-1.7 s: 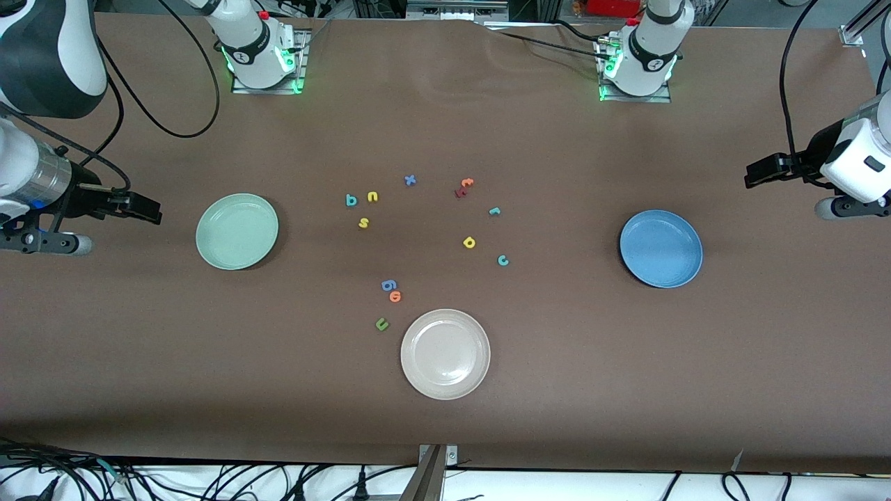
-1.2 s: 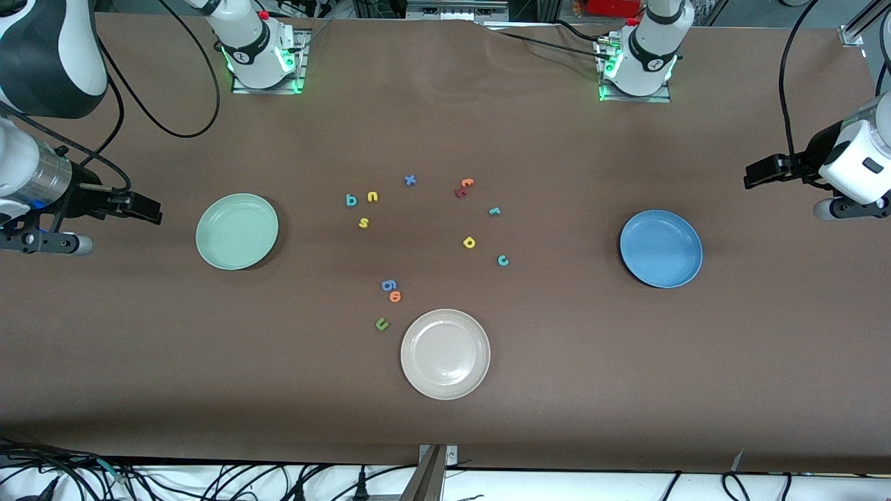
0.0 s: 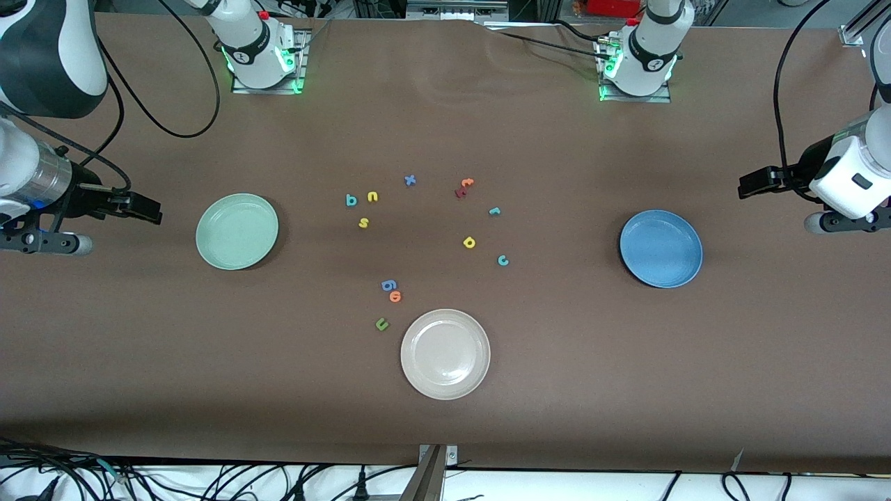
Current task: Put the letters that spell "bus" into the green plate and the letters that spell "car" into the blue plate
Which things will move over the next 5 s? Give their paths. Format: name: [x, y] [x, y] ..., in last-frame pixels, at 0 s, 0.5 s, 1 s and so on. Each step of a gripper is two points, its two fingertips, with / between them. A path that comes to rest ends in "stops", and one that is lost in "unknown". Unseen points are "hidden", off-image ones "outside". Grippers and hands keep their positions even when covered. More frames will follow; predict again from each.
robot's left gripper: [741, 192]/[794, 188] [739, 195]/[791, 191] [741, 198]/[793, 194] [740, 200]/[791, 196] [740, 200]/[792, 196] [740, 200]/[792, 196] [740, 200]/[792, 196] [740, 200]/[792, 196] [740, 200]/[792, 196] [725, 195]/[775, 193] [666, 199]/[712, 203]

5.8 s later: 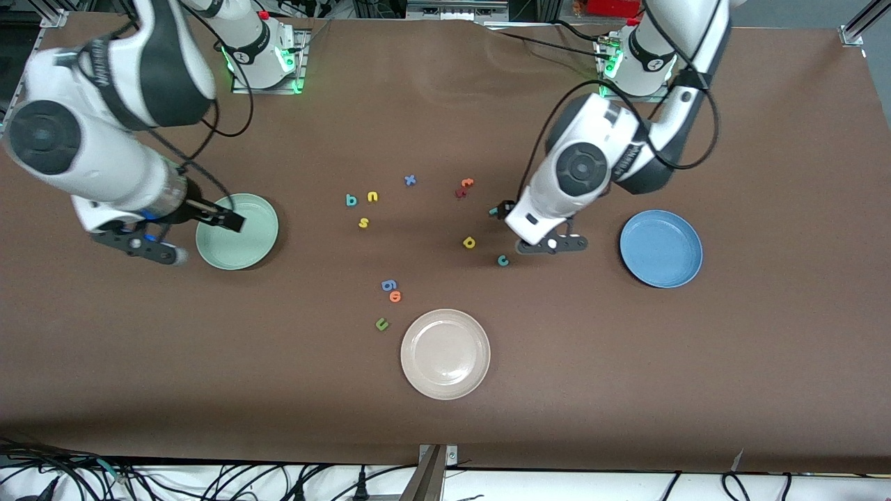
teal letter r: [494, 212] hidden hidden hidden hidden hidden hidden hidden hidden [640, 255] hidden
robot's left gripper: [508, 216]/[549, 214] [477, 208]/[513, 203] [475, 202]/[508, 197] [478, 206]/[510, 201] [482, 209]/[502, 206] [485, 209]/[495, 208] [515, 227]/[526, 226] [586, 239]/[596, 240] [637, 240]/[648, 242] [629, 242]/[663, 249] [582, 244]/[619, 248]
robot's right gripper: [194, 211]/[239, 226] [277, 206]/[317, 221] [324, 195]/[361, 204] [353, 194]/[385, 201] [362, 193]/[389, 199] [361, 189]/[385, 194] [367, 189]/[389, 193] [369, 190]/[387, 194] [365, 194]/[384, 196] stops

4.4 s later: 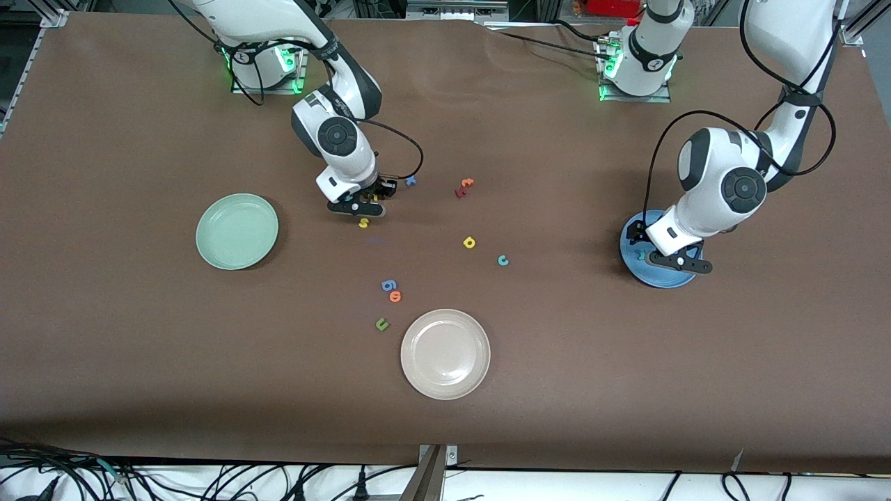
yellow letter u: [372, 196] [372, 196] hidden [299, 203] hidden hidden hidden hidden hidden hidden [224, 225]
robot's left gripper: [633, 241]/[662, 247] [592, 242]/[629, 248] [529, 244]/[566, 242] [488, 252]/[523, 244] [488, 258]/[521, 249] [492, 258]/[516, 251] [499, 256]/[506, 254] [499, 257]/[506, 255] [544, 260]/[552, 259] [605, 248]/[613, 248] [631, 244]/[639, 246]
robot's right gripper: [367, 195]/[382, 197] [370, 196]/[379, 197] [358, 199]/[367, 200] [287, 200]/[298, 201] [217, 211]/[227, 212] [208, 220]/[218, 220] [211, 223]/[222, 222] [193, 223]/[228, 223] [213, 215]/[249, 219] [288, 203]/[322, 215] [339, 210]/[368, 226]

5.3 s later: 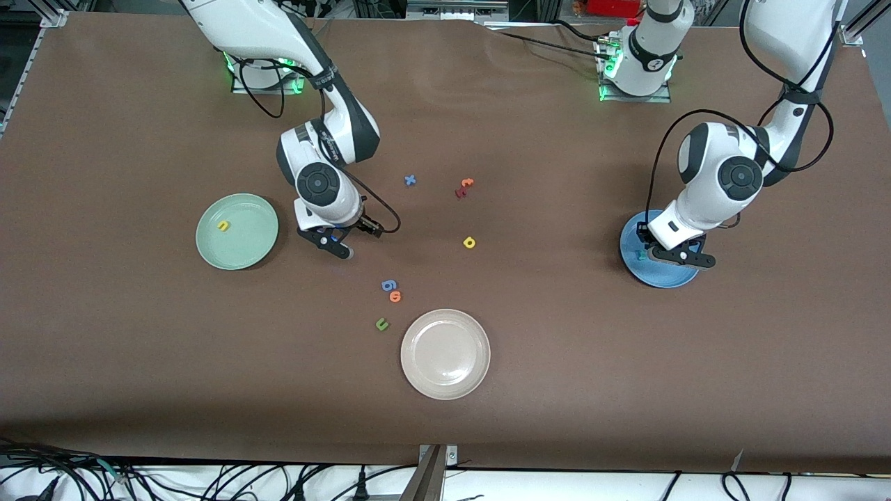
robot's left gripper: [646, 245]/[654, 247] [631, 243]/[655, 248] [545, 231]/[582, 233] [477, 229]/[514, 230] [451, 231]/[486, 231] [448, 235]/[482, 235] [455, 237]/[475, 236] [462, 237]/[470, 237] [457, 237]/[473, 237] stops
robot's right gripper: [344, 214]/[372, 230] [351, 211]/[377, 227] [351, 213]/[377, 227] [350, 214]/[373, 227] [353, 216]/[372, 226] [359, 219]/[366, 223] [357, 216]/[364, 220] [299, 214]/[308, 217] [234, 212]/[243, 213] [228, 214]/[237, 214] [237, 215]/[245, 216]

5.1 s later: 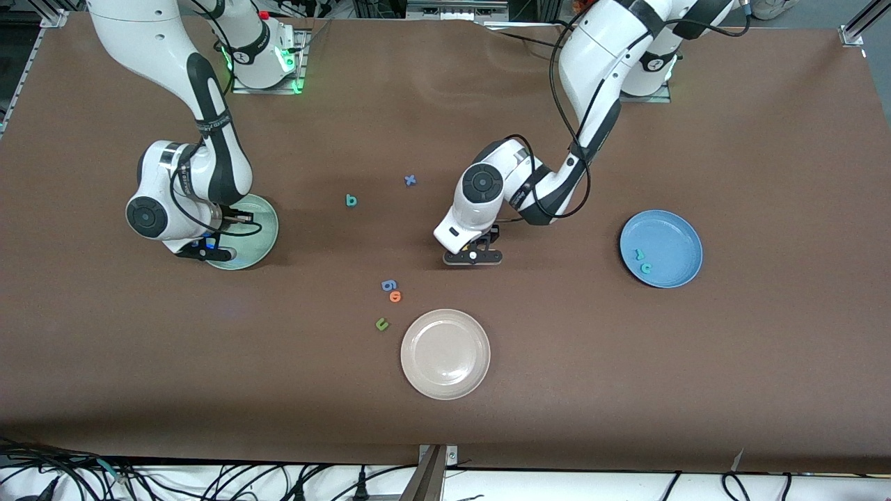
robot's left gripper: [454, 242]/[473, 242] [457, 244]/[469, 244] [461, 246]/[468, 246] [455, 250]/[476, 250] [452, 251]/[478, 251] [455, 252]/[476, 251] [459, 253]/[473, 253] [460, 253]/[472, 253] [460, 253]/[472, 253] [469, 256]/[481, 256] [505, 252]/[518, 254]
robot's right gripper: [237, 215]/[246, 216] [228, 214]/[255, 217] [248, 203]/[282, 214] [307, 194]/[343, 202] [317, 203]/[352, 204] [327, 202]/[359, 201] [331, 201]/[362, 201] [340, 202]/[357, 202] [344, 203]/[354, 203] [337, 205]/[347, 206] [288, 206]/[298, 207]

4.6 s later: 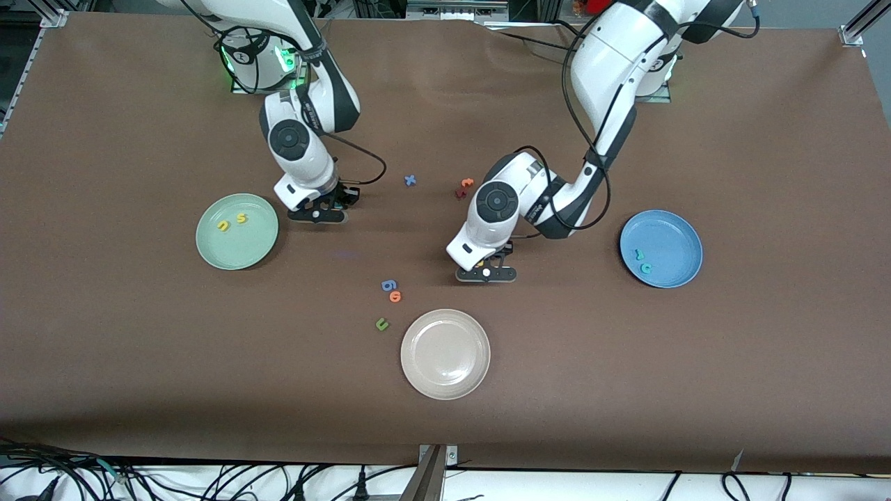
robot's left gripper: [471, 256]/[483, 256] [512, 252]/[524, 254] [592, 246]/[604, 250] [643, 237]/[655, 242] [645, 233]/[662, 240] [650, 234]/[687, 248] [666, 214]/[711, 221] [732, 202]/[784, 203] [750, 191]/[805, 190] [747, 181]/[802, 181] [750, 180]/[804, 180]
robot's right gripper: [334, 205]/[344, 205] [280, 208]/[291, 209] [244, 218]/[255, 219] [246, 225]/[256, 226] [259, 224]/[269, 225] [250, 223]/[271, 225] [224, 215]/[258, 219] [153, 204]/[196, 206] [127, 194]/[176, 195] [133, 200]/[182, 201] [121, 210]/[170, 211]

